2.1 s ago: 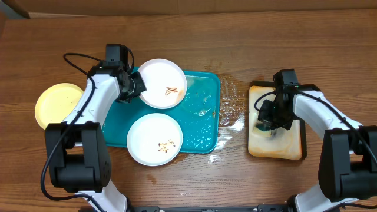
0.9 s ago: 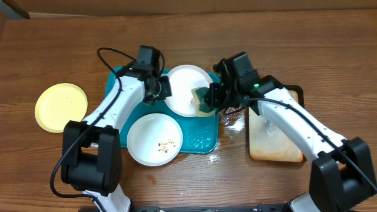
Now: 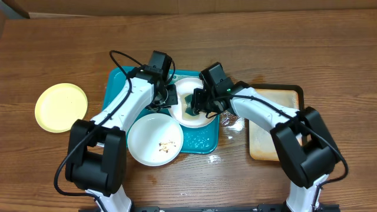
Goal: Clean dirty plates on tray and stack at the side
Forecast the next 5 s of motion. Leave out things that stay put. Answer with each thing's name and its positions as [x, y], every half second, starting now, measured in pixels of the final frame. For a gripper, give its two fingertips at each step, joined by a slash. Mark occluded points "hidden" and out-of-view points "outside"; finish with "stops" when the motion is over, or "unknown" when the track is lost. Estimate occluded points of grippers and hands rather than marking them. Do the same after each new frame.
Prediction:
green and yellow sponge: [190, 106] [194, 108] [199, 108] [199, 107] [197, 105] [183, 105] [196, 100] [202, 98] [196, 100] [190, 104] [194, 111]
robot's left gripper: [167, 104]/[167, 104] [160, 103]/[160, 103] [160, 105]/[174, 102] [171, 102]/[171, 102] stops
robot's right gripper: [193, 105]/[193, 105] [198, 107]/[198, 107] [202, 105]/[202, 105] [211, 106]/[211, 106] [205, 104]/[205, 104] [183, 106]/[183, 106] [195, 95]/[195, 95] [217, 95]/[217, 95] [197, 84]/[197, 84] [189, 103]/[189, 103] [203, 112]/[203, 112]

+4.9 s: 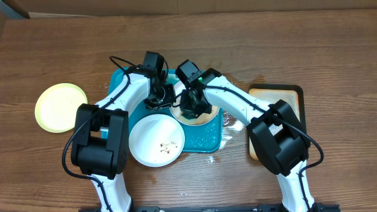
pink plate: [194, 101] [196, 100] [195, 100] [173, 92] [152, 85] [145, 77] [142, 77] [142, 81] [147, 83] [155, 86] [147, 82]
green and yellow sponge: [190, 112] [211, 106] [205, 89] [227, 92] [248, 94] [259, 107] [259, 116] stops
robot's left gripper: [170, 105]/[170, 105] [170, 104]/[170, 104] [170, 104]/[170, 104] [160, 92]/[160, 92] [127, 72]/[127, 72] [116, 69]/[116, 69] [132, 75]/[132, 75] [129, 78]/[129, 78] [128, 77]/[128, 77] [128, 77]/[128, 77] [156, 85]/[156, 85]
robot's right gripper: [195, 111]/[195, 111] [218, 104]/[218, 104] [210, 80]/[210, 80] [250, 68]/[250, 68] [268, 75]/[268, 75] [265, 103]/[265, 103] [265, 111]/[265, 111] stops

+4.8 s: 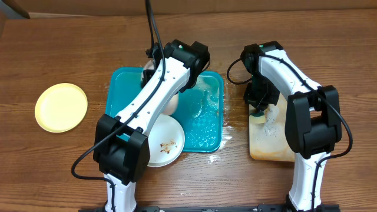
pink plate: [160, 88] [127, 72] [90, 88] [61, 105] [60, 104] [62, 107] stops
robot's left gripper: [143, 87]/[143, 87] [122, 75]/[122, 75] [63, 106]/[64, 106] [38, 131]/[38, 131] [56, 125]/[56, 125] [51, 131]/[51, 131] [45, 141]/[50, 126] [78, 103]/[88, 91] [119, 110]/[130, 105] [138, 127]/[141, 126] [142, 130]/[151, 128]
robot's right gripper: [263, 111]/[263, 111] [263, 112]/[263, 112] [264, 113]/[264, 113] [263, 114]/[263, 114] [263, 114]/[264, 114] [264, 114]/[264, 114] [263, 114]/[264, 114] [263, 113]/[263, 113] [263, 112]/[263, 112] [270, 112]/[270, 112] [270, 112]/[270, 112]

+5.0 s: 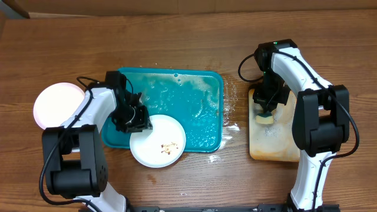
white plate: [158, 141] [158, 141] [158, 141] [160, 134] [163, 121] [164, 114] [164, 112] [164, 112] [164, 112] [164, 112] [163, 109]
green and yellow sponge: [265, 117] [264, 117] [263, 117] [264, 117] [265, 117] [264, 105] [260, 93] [261, 113] [264, 129] [265, 130] [265, 113]
robot's left gripper: [142, 130]/[151, 128] [132, 118]/[141, 117] [123, 126]/[135, 124] [129, 135]/[137, 134] [137, 128]/[137, 128] [140, 119]/[140, 119] [140, 117]/[140, 117] stops
robot's right gripper: [270, 112]/[270, 112] [269, 112]/[269, 112] [268, 112]/[268, 112] [269, 111]/[269, 111] [270, 112]/[270, 112] [263, 96]/[264, 96] [268, 83]/[268, 83] [271, 108]/[271, 108] [271, 125]/[271, 125] [270, 126]/[270, 126] [273, 108]/[273, 108]

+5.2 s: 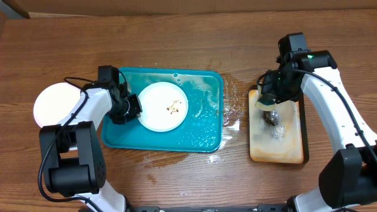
white plate: [162, 107] [175, 111] [182, 114] [186, 115] [189, 114] [188, 115] [188, 116] [191, 115] [189, 115] [184, 110] [172, 101]
green and yellow sponge: [266, 102] [221, 109] [192, 113] [201, 116] [201, 111] [191, 116] [184, 121] [203, 117] [206, 100] [221, 92] [241, 90]
robot's left gripper: [139, 115]/[139, 115] [154, 117]/[154, 117] [157, 120]/[157, 120] [162, 122]/[162, 122] [166, 121]/[166, 121] [163, 120]/[163, 120] [162, 120]/[163, 120] [165, 119]/[165, 119] [164, 120]/[164, 120] [161, 117]/[161, 117] [144, 102]/[144, 102]
robot's right gripper: [268, 95]/[268, 95] [213, 104]/[213, 104] [191, 111]/[191, 111] [201, 114]/[201, 114] [212, 107]/[212, 107] [181, 107]/[181, 107] [185, 118]/[185, 118] [214, 113]/[214, 113] [210, 94]/[210, 94] [224, 83]/[224, 83] [254, 81]/[254, 81]

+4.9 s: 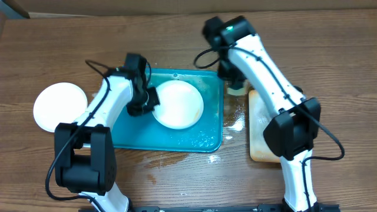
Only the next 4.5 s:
white plate: [177, 104] [150, 89] [142, 79] [137, 73] [139, 72] [143, 70] [148, 68] [148, 68] [145, 72] [83, 68]
green and yellow sponge: [237, 88] [259, 97] [266, 111] [276, 119] [286, 119] stops
robot's left gripper: [150, 109]/[151, 109] [125, 88]/[125, 88] [121, 78]/[121, 78] [123, 73]/[123, 73] [123, 71]/[123, 71] [133, 61]/[133, 61] [134, 60]/[134, 60] [134, 59]/[134, 59] [134, 68]/[134, 68] [72, 75]/[72, 75]
robot's right gripper: [245, 80]/[245, 80] [265, 92]/[265, 92] [266, 106]/[266, 106] [284, 115]/[296, 118] [269, 113]/[297, 118] [268, 109]/[296, 115] [267, 106]/[295, 113] [282, 57]/[315, 72] [288, 58]/[323, 72] [289, 61]/[324, 76]

